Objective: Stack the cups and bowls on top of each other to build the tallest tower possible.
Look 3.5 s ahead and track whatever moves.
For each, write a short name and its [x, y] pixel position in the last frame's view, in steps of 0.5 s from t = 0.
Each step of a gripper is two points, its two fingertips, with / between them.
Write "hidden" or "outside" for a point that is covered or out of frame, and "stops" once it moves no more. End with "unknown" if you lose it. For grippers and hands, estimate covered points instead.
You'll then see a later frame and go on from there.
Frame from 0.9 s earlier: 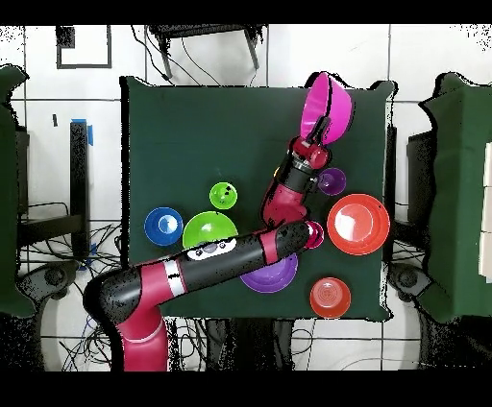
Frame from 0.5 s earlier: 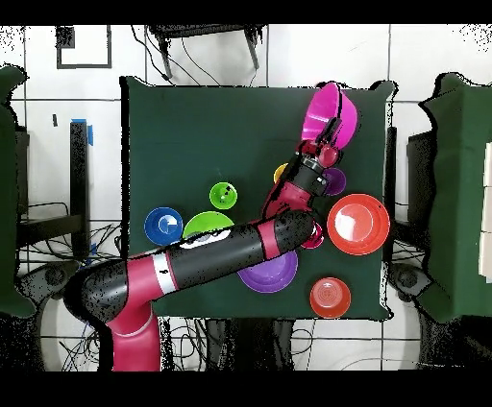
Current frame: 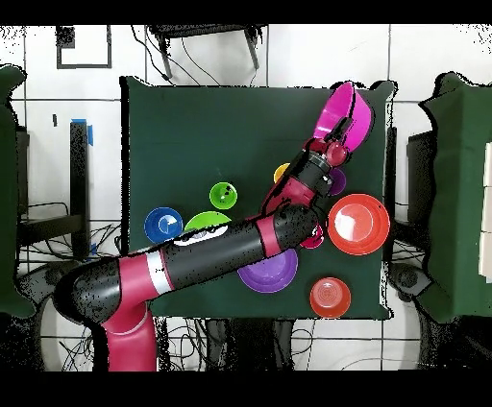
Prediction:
large magenta bowl: [343, 118] [340, 116] [344, 116] [347, 117] [349, 108] [345, 107] [344, 107] [345, 112]
robot gripper: [346, 118]/[351, 121] [343, 115]/[349, 118] [347, 113]/[353, 116] [352, 113]/[357, 116] [350, 107]/[356, 110] [346, 107]/[352, 111] [343, 107]/[349, 111] [347, 111]/[352, 114]

